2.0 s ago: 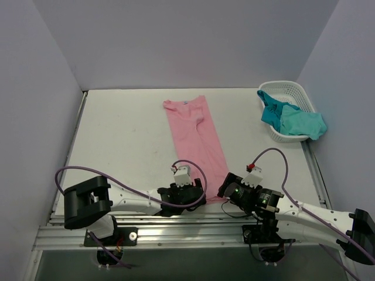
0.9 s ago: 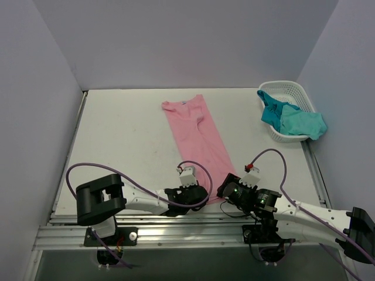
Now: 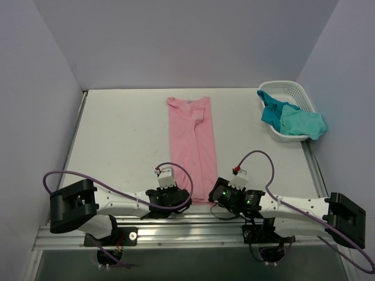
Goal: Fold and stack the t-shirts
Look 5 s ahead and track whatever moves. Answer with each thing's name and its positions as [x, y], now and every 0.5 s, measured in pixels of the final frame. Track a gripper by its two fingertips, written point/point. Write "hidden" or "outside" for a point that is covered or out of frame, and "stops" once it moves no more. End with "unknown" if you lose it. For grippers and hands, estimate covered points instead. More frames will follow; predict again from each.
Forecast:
pink t-shirt: [192, 149] [193, 149] [192, 150] [191, 149] [190, 137] [189, 134] [189, 128] [187, 123] [186, 119] [184, 109] [178, 117]
robot's left gripper: [178, 196]/[178, 196] [180, 195]/[180, 195] [176, 196]/[177, 196] [176, 188]/[177, 188] [171, 168]/[171, 168] [171, 151]/[171, 151] [173, 140]/[174, 140] [170, 136]/[178, 134] [161, 115]/[177, 109] [146, 88]/[162, 81] [162, 106]/[176, 101]
robot's right gripper: [210, 195]/[222, 200] [215, 200]/[215, 200] [215, 200]/[215, 200] [209, 190]/[209, 190] [208, 165]/[208, 165] [205, 151]/[205, 151] [208, 138]/[208, 138] [197, 130]/[212, 137] [197, 105]/[215, 114] [208, 103]/[227, 112] [205, 110]/[223, 118]

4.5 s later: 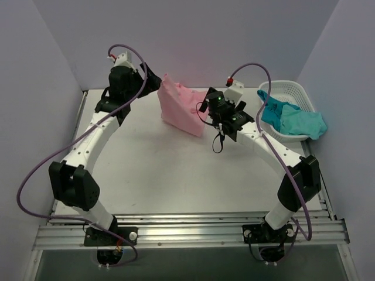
pink t-shirt: [183, 108] [178, 118] [179, 117] [177, 119] [177, 119] [179, 118] [187, 117] stops
robot's left gripper: [144, 86]/[161, 79] [163, 112]/[177, 107] [158, 124]/[173, 119] [148, 120]/[164, 114] [138, 114]/[156, 107] [106, 82]/[127, 72] [125, 132]/[143, 123] [144, 139]/[159, 131] [147, 139]/[162, 131] stops
robot's right gripper: [208, 104]/[226, 113] [204, 110]/[223, 118] [195, 113]/[212, 120] [171, 123]/[175, 124] [170, 123]/[170, 123] [169, 125]/[174, 127] [182, 92]/[200, 99] [198, 141]/[215, 146] [189, 113]/[203, 118] [191, 123]/[203, 126] [193, 128]/[202, 131]

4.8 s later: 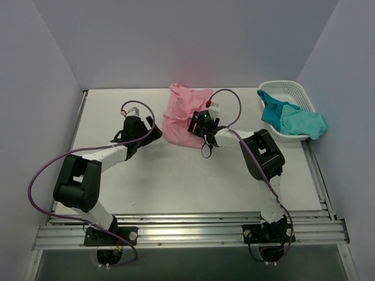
pink t-shirt: [187, 117] [187, 118] [191, 123] [199, 133] [202, 139] [202, 139] [200, 139] [198, 140] [198, 142] [199, 143] [192, 162]
robot's left gripper: [147, 140]/[162, 132] [147, 140]/[162, 132] [147, 139]/[162, 132] [148, 138]/[163, 130] [151, 138]/[166, 132] [150, 138]/[166, 132] [151, 142]/[166, 136] [151, 142]/[166, 135] [151, 141]/[166, 135] [149, 137]/[165, 131] [143, 130]/[159, 123]
robot's right gripper: [192, 127]/[203, 131] [198, 130]/[198, 130] [203, 130]/[203, 130] [205, 140]/[207, 141] [199, 142]/[214, 148] [206, 128]/[218, 134] [198, 137]/[207, 141] [197, 140]/[203, 142] [202, 143]/[203, 143] [196, 149]/[196, 149] [166, 208]/[186, 204]

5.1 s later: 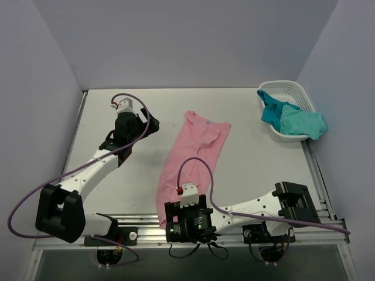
pink t-shirt: [189, 169] [189, 170] [189, 170] [193, 154] [194, 136] stops
robot's left gripper: [142, 129]/[158, 121] [147, 132]/[164, 126] [155, 139]/[172, 134] [155, 138]/[172, 133] [154, 138]/[171, 133] [154, 137]/[171, 132] [155, 136]/[171, 130] [155, 137]/[172, 132] stops
robot's right gripper: [170, 214]/[192, 210] [195, 164]/[216, 170] [208, 143]/[212, 145] [203, 125]/[203, 125] [189, 102]/[200, 107] [194, 96]/[209, 102] [194, 130]/[207, 134] [191, 138]/[203, 141] [197, 141]/[197, 141] [198, 147]/[198, 147] [189, 147]/[189, 147]

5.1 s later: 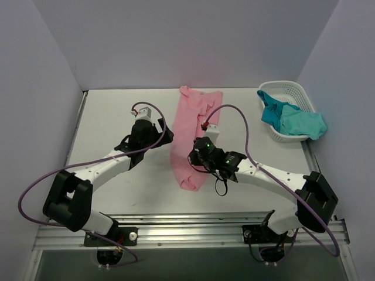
pink t-shirt: [195, 136] [194, 150] [195, 153] stops
robot's left gripper: [157, 138]/[173, 134] [158, 140]/[174, 135] [160, 141]/[176, 136] [172, 158]/[190, 156] [168, 184]/[187, 182] [175, 187]/[192, 185] [187, 190]/[188, 189] [188, 191]/[196, 190] [180, 195]/[191, 194] [175, 197]/[186, 196] [188, 196]/[193, 195]
robot's right gripper: [190, 155]/[190, 155] [186, 183]/[186, 183] [185, 201]/[203, 202] [192, 194]/[211, 197] [206, 192]/[223, 198] [204, 188]/[212, 191] [210, 189]/[212, 189] [213, 189]/[213, 189] stops

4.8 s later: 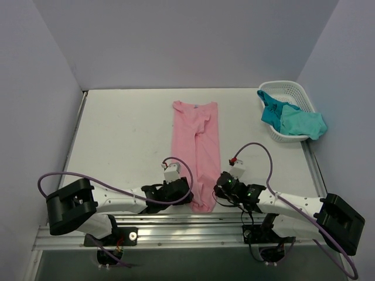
pink t-shirt: [196, 154] [196, 156] [195, 157] [195, 150] [195, 141] [195, 137] [195, 134] stops
robot's left gripper: [183, 196]/[193, 195] [191, 198]/[191, 198] [184, 196]/[184, 196] [188, 178]/[188, 178] [185, 155]/[185, 155] [187, 140]/[187, 140] [188, 136]/[196, 134] [185, 130]/[198, 127] [174, 128]/[186, 123] [163, 125]/[175, 120] [164, 126]/[175, 121]
robot's right gripper: [215, 188]/[215, 188] [215, 188]/[215, 188] [216, 189]/[216, 189] [213, 177]/[213, 177] [213, 155]/[213, 155] [208, 145]/[208, 145] [203, 143]/[216, 147] [193, 126]/[207, 131] [177, 134]/[189, 137] [173, 152]/[184, 154] [179, 145]/[190, 147]

